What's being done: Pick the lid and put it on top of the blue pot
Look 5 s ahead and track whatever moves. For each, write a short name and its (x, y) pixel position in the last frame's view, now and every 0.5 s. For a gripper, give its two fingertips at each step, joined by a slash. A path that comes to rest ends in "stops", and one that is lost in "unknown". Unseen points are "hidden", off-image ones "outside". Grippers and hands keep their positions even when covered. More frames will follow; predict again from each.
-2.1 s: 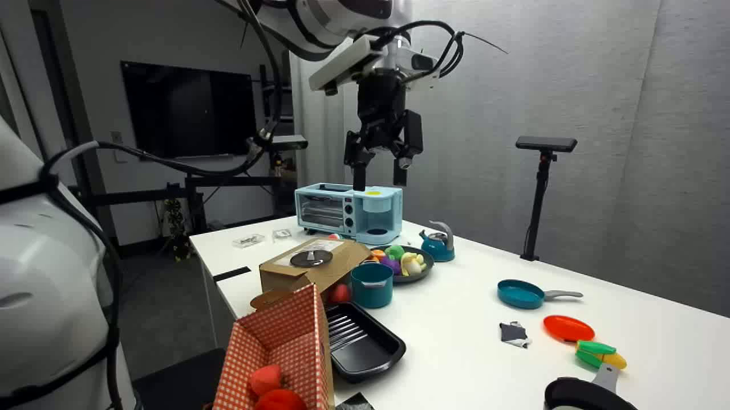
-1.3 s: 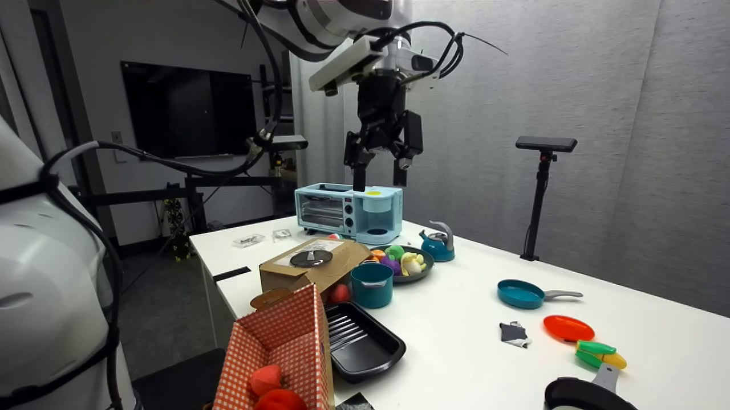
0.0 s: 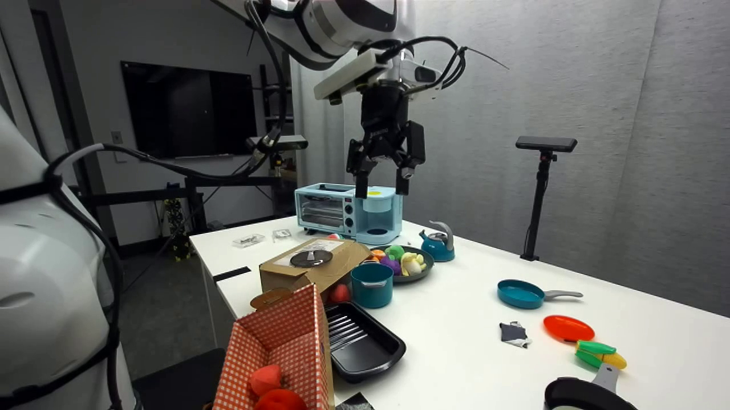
gripper: (402, 195)/(364, 199) (407, 207)/(370, 208) (393, 215)/(359, 213) (386, 227)/(351, 222) (375, 238)/(339, 232) (363, 241)/(327, 235) (348, 249)/(313, 241) (334, 260)/(300, 251) (333, 265)/(299, 261) (329, 254)/(294, 254) (324, 245)/(290, 245)

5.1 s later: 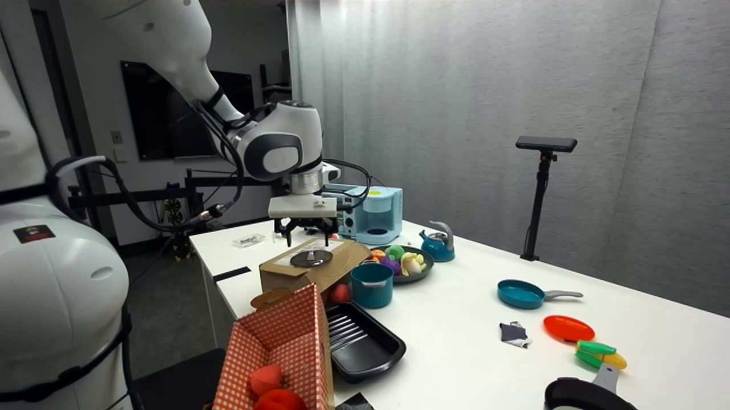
round gray pot lid: (311, 259) (311, 259) (308, 259) (297, 261) (308, 260) (323, 259) (342, 253) (361, 245) (368, 250) (374, 256) (375, 261)
gripper: (325, 243)/(291, 243) (329, 247)/(295, 246) (322, 257)/(289, 255) (315, 257)/(291, 256) (312, 255)/(305, 255) (325, 255)/(318, 254) (348, 254)/(342, 253) (365, 242)/(358, 242) (376, 248)/(370, 247) (379, 254)/(373, 252) (378, 257)/(372, 256)

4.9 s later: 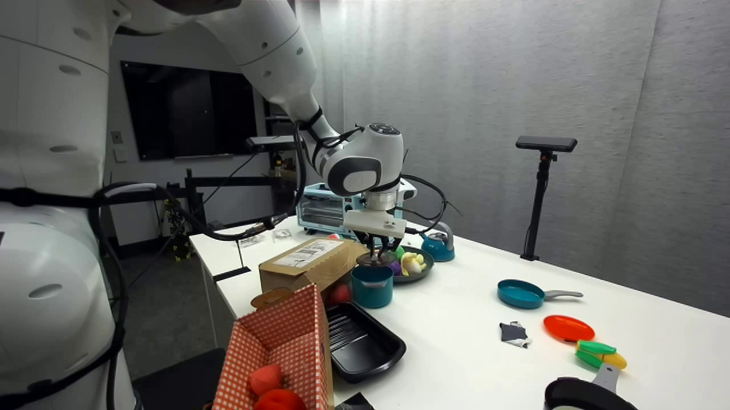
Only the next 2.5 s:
gripper: (379, 256)/(373, 255) (376, 263)/(370, 262) (381, 271)/(363, 266) (389, 270)/(357, 264) stops

